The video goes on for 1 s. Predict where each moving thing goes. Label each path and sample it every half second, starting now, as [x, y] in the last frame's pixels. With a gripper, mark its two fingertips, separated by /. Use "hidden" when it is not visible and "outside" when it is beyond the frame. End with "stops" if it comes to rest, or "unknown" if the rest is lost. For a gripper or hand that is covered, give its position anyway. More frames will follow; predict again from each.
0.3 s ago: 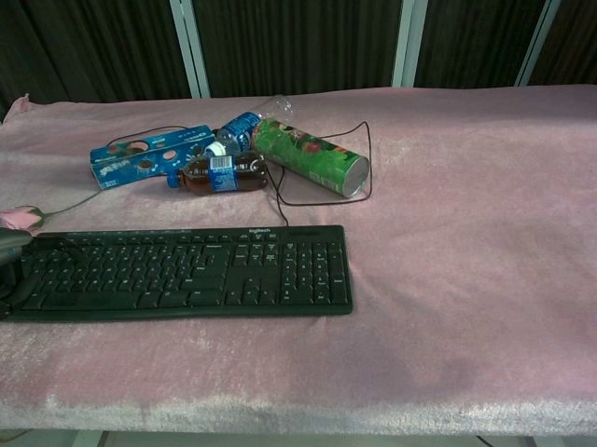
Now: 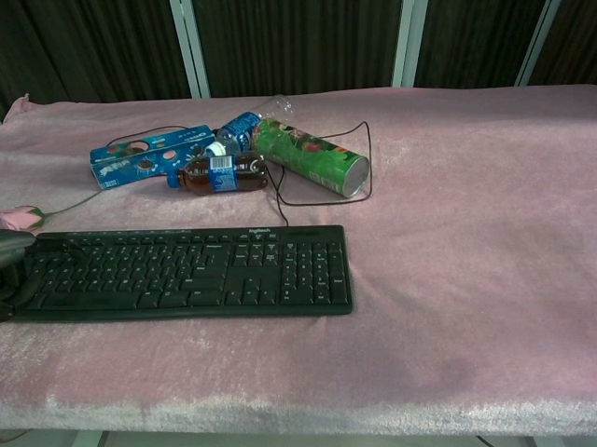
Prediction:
black robot gripper: [89, 258]/[86, 262] [99, 262]/[96, 265] [91, 238]/[89, 242]

